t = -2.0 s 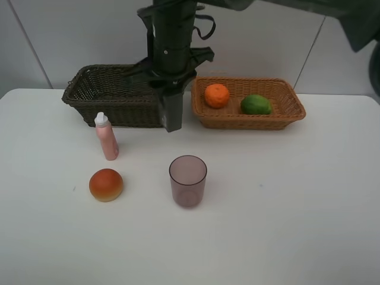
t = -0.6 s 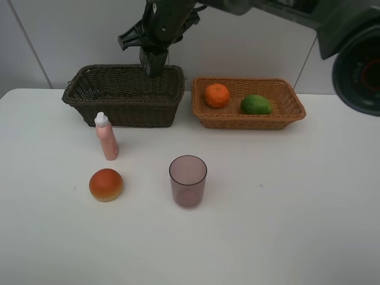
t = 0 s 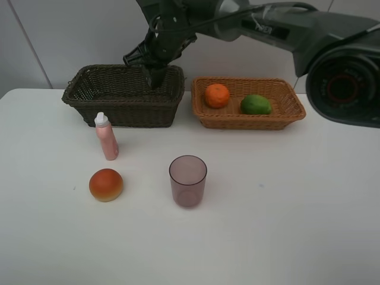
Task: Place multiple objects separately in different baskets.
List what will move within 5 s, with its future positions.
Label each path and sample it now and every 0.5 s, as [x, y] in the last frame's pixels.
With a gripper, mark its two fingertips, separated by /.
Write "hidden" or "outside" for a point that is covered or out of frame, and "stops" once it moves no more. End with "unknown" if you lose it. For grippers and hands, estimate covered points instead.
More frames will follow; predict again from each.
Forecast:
dark grey pump bottle: [154, 71] [153, 79] [142, 90] [144, 95] stops
right gripper: [151, 69]/[160, 66] [150, 74]/[163, 70] [144, 74]/[171, 66] [148, 67]/[179, 58] [161, 62]/[195, 50] [173, 58]/[210, 41] [230, 74]/[264, 63] [311, 102]/[337, 102] [372, 119]/[379, 120] outside outside

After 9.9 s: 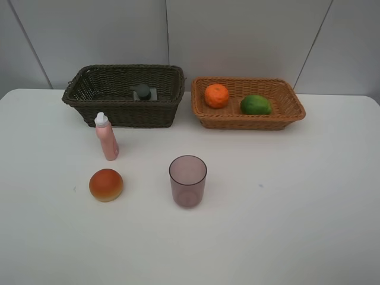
left gripper: outside outside [47, 114]/[17, 103] [122, 120]/[80, 101] [166, 139]/[131, 114] [183, 153]/[149, 126] [188, 162]/[156, 135] [185, 169]/[156, 141] [184, 173]/[157, 143] [187, 176]/[161, 148] [187, 182]/[162, 154]

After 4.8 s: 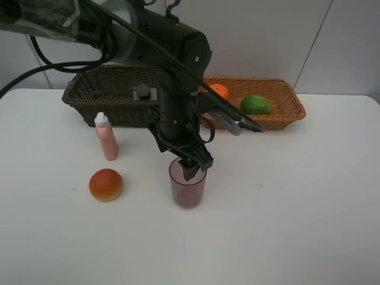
translucent purple cup: [188, 181] [188, 181] [186, 179] [185, 178] [187, 178] [189, 172] [190, 156] [188, 134] [145, 66] [94, 40] [97, 64]
left gripper: [187, 180]/[162, 152] [186, 183]/[162, 157] [180, 178]/[167, 164] [176, 174]/[171, 168] [177, 173]/[172, 167] [179, 168]/[174, 162] [179, 152]/[174, 146] [176, 129]/[171, 124] [131, 64]/[125, 61] [80, 40]/[74, 38] [84, 66]/[80, 65]

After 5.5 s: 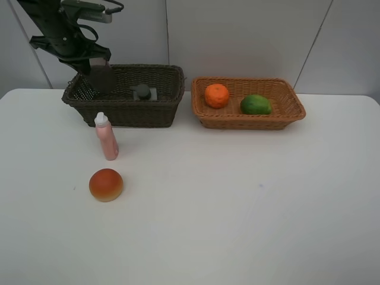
translucent purple cup: [100, 75] [101, 80] [98, 84] [97, 85] [97, 85] [97, 85] [97, 85] [97, 85] [97, 85] hidden hidden
left gripper: [88, 75]/[84, 74] [92, 72]/[83, 72] [102, 74]/[75, 70] [104, 77]/[73, 70] [107, 69]/[75, 59] [97, 61]/[58, 54] [95, 74]/[53, 70] [98, 95]/[56, 92] [103, 112]/[62, 111] [113, 122]/[75, 120] [123, 133]/[88, 130]

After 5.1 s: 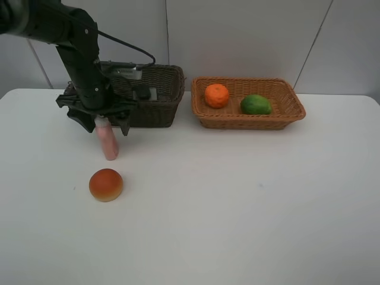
pink bottle with white cap: [107, 137] [107, 137] [107, 138] [106, 140] [104, 139] [100, 123] [98, 78] [96, 32] [110, 35] [120, 56] [128, 77]
left gripper: [125, 135]/[91, 132] [124, 139]/[93, 136] [121, 141]/[95, 138] [116, 142]/[98, 138] [112, 140]/[96, 136] [109, 124]/[91, 120] [108, 77]/[87, 72] [106, 30]/[82, 25] [119, 34]/[98, 30] [127, 55]/[109, 51] [135, 77]/[120, 72]

